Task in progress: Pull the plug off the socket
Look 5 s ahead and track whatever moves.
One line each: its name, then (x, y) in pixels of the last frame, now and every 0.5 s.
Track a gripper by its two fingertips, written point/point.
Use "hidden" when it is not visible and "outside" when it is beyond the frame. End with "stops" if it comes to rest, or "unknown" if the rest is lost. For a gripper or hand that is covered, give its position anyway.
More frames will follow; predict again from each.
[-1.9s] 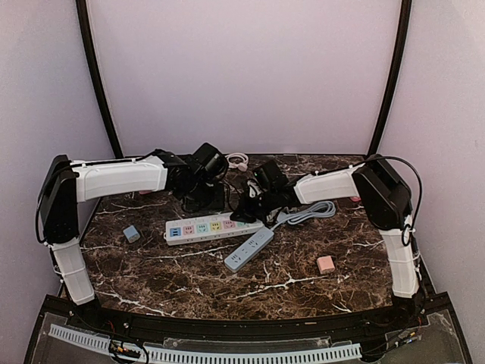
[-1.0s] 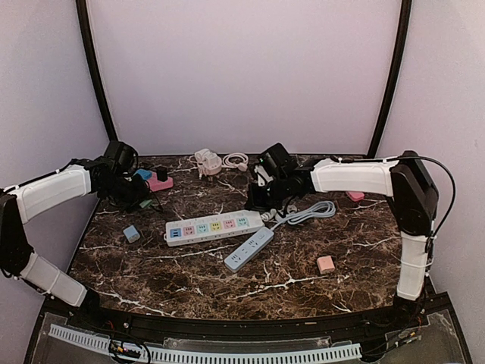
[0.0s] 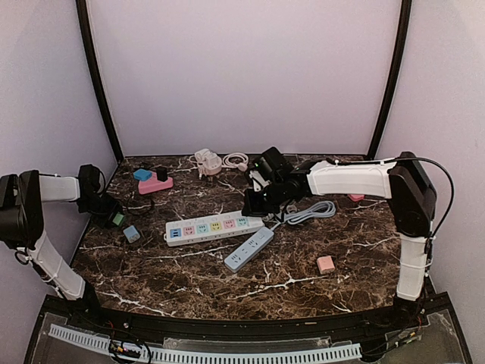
pink triangular socket: (155, 184) (155, 184) (155, 184) (155, 184) (155, 184) (155, 184) (155, 184) (155, 181) (159, 185) (170, 197) (182, 208)
blue square plug: (142, 174) (142, 174) (142, 174) (142, 174) (142, 174) (142, 174) (142, 174) (144, 172) (148, 174) (163, 183) (177, 192)
black plug adapter: (161, 174) (161, 174) (161, 174) (161, 174) (161, 174) (161, 174) (161, 174) (162, 173) (167, 177) (180, 191) (192, 203)
robot's left gripper: (117, 224)/(123, 214) (115, 227)/(123, 214) (111, 222)/(122, 206) (125, 205)/(140, 190) (138, 196)/(148, 178) (143, 200)/(149, 182) (147, 197)/(149, 184) (148, 192)/(148, 184) (150, 190)/(150, 182) (161, 204)/(163, 196) (176, 218)/(179, 211)
robot's right gripper: (243, 214)/(243, 214) (243, 215)/(243, 215) (243, 215)/(243, 215) (237, 214)/(255, 214) (237, 209)/(264, 209) (244, 210)/(271, 210) (245, 212)/(272, 211) (245, 212)/(273, 211) (245, 212)/(273, 211) (244, 216)/(271, 214) (243, 218)/(270, 216)

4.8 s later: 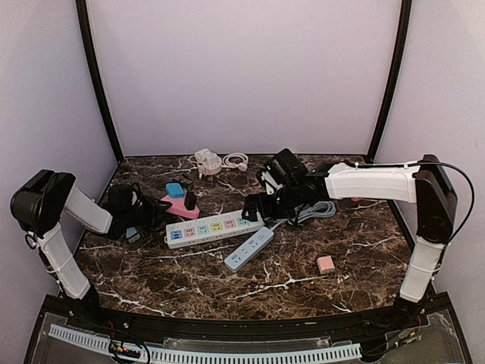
pink triangular socket: (180, 206) (185, 213) (191, 219) (197, 226) (197, 226) (198, 226) (201, 225) (204, 224) (206, 224) (208, 224) (211, 224)
blue square plug: (175, 190) (181, 195) (187, 201) (192, 207) (193, 207) (194, 207) (196, 206) (199, 206) (201, 206) (203, 207) (205, 207)
black plug adapter: (190, 201) (196, 208) (202, 216) (208, 223) (209, 223) (210, 223) (213, 221) (215, 221) (218, 221) (220, 221) (223, 221)
white multicolour power strip: (214, 229) (217, 235) (220, 242) (223, 248) (224, 248) (224, 248) (224, 248) (226, 249) (227, 251) (229, 252) (231, 253)
robot's left gripper: (169, 213)/(171, 205) (188, 229)/(190, 222) (164, 228)/(176, 216) (168, 221)/(179, 213) (174, 223)/(187, 217) (180, 228)/(193, 221) (184, 225)/(197, 220) (184, 224)/(198, 220) (186, 225)/(200, 222) (189, 226)/(203, 222) (193, 226)/(206, 223)
robot's right gripper: (243, 216)/(270, 215) (244, 220)/(271, 218) (222, 219)/(249, 215) (202, 217)/(225, 212) (206, 224)/(219, 221) (206, 222)/(214, 219) (210, 220)/(217, 218) (211, 220)/(218, 218) (214, 219)/(221, 217) (217, 219)/(223, 217) (222, 218)/(229, 216)

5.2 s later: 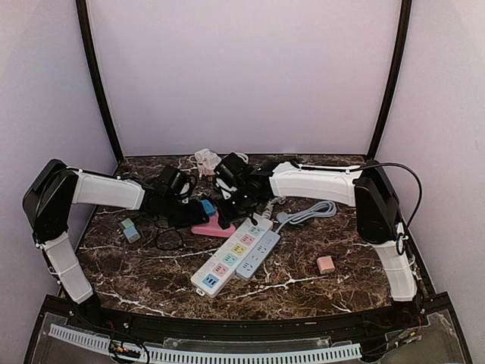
black plug adapter: (224, 221) (226, 217) (231, 194) (250, 178) (299, 164) (301, 188) (304, 195) stops
robot's left gripper: (193, 226)/(207, 223) (195, 227)/(208, 223) (195, 226)/(209, 223) (195, 226)/(209, 223) (194, 227)/(208, 224) (193, 227)/(208, 225) (192, 229)/(207, 227) (191, 220)/(207, 215) (192, 211)/(204, 200) (195, 217)/(205, 207) (201, 212)/(206, 205)
robot's right gripper: (222, 218)/(229, 216) (222, 220)/(229, 217) (222, 197)/(229, 195) (248, 178)/(255, 177) (298, 164)/(304, 165) (299, 184)/(305, 186) (302, 186)/(314, 190) (282, 184)/(294, 187) (228, 202)/(237, 204) (221, 216)/(223, 217) (220, 222)/(220, 222)

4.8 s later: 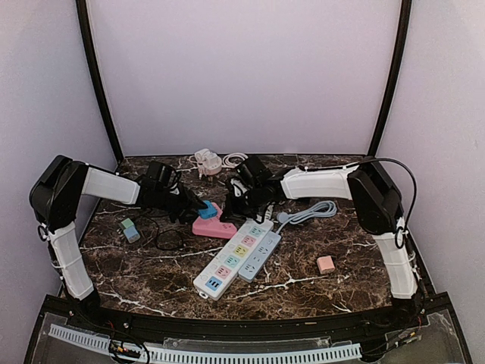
blue square plug: (207, 209) (208, 208) (208, 209) (207, 209) (206, 209) (210, 207) (209, 198) (182, 180) (160, 196) (155, 200) (154, 202)
robot's left gripper: (199, 215)/(206, 207) (204, 208)/(206, 204) (205, 208)/(207, 205) (203, 209)/(204, 205) (203, 209)/(204, 205) (207, 204)/(208, 201) (205, 200)/(206, 197) (179, 177)/(183, 175) (159, 189)/(163, 189) (151, 194)/(156, 196) (149, 194)/(162, 199)
robot's right gripper: (221, 220)/(221, 220) (219, 221)/(219, 221) (218, 221)/(218, 221) (216, 220)/(216, 220) (216, 220)/(216, 220) (216, 221)/(216, 221) (217, 219)/(217, 219) (222, 181)/(234, 182) (239, 181)/(265, 181) (250, 183)/(277, 182) (251, 186)/(278, 184)

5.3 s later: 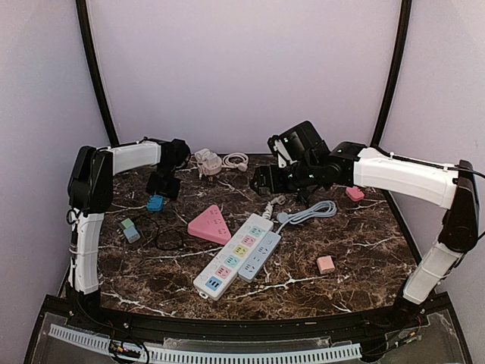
round pink socket with white plug: (208, 162) (208, 162) (208, 162) (208, 162) (207, 167) (201, 185) (190, 203) (185, 210) (184, 211) stops
robot's left gripper: (154, 195)/(170, 200) (179, 177)/(196, 176) (195, 156)/(212, 152) (202, 163)/(209, 162) (206, 163)/(207, 163) (201, 180)/(202, 180) (187, 199)/(188, 199) (181, 207)/(184, 207) (168, 192)/(182, 188) (170, 193)/(176, 188) (176, 198)/(180, 194)
robot's right gripper: (251, 186)/(279, 184) (252, 186)/(279, 185) (255, 190)/(283, 188) (257, 193)/(285, 190) (255, 198)/(283, 195) (249, 199)/(276, 196) (232, 200)/(256, 192) (206, 201)/(220, 185) (192, 203)/(202, 185) (186, 209)/(195, 193) (186, 219)/(194, 206)

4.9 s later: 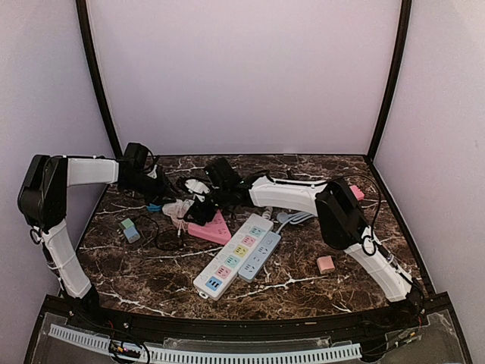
pink triangular socket: (210, 226) (210, 226) (207, 230) (203, 237) stops
round pink socket with white plug: (181, 212) (180, 212) (179, 216) (177, 221) stops
robot's left gripper: (176, 199)/(180, 195) (177, 198)/(181, 195) (175, 209)/(178, 206) (171, 213)/(174, 210) (173, 216)/(175, 213) (174, 221)/(176, 219) (174, 226)/(174, 226) (177, 223)/(177, 223) (179, 223)/(179, 223) stops
robot's right gripper: (186, 219)/(194, 205) (186, 214)/(192, 206) (185, 216)/(192, 208) (179, 224)/(186, 216) (180, 223)/(187, 215) (180, 223)/(187, 215) (180, 223)/(187, 215) (179, 223)/(186, 215) (181, 222)/(188, 214) stops

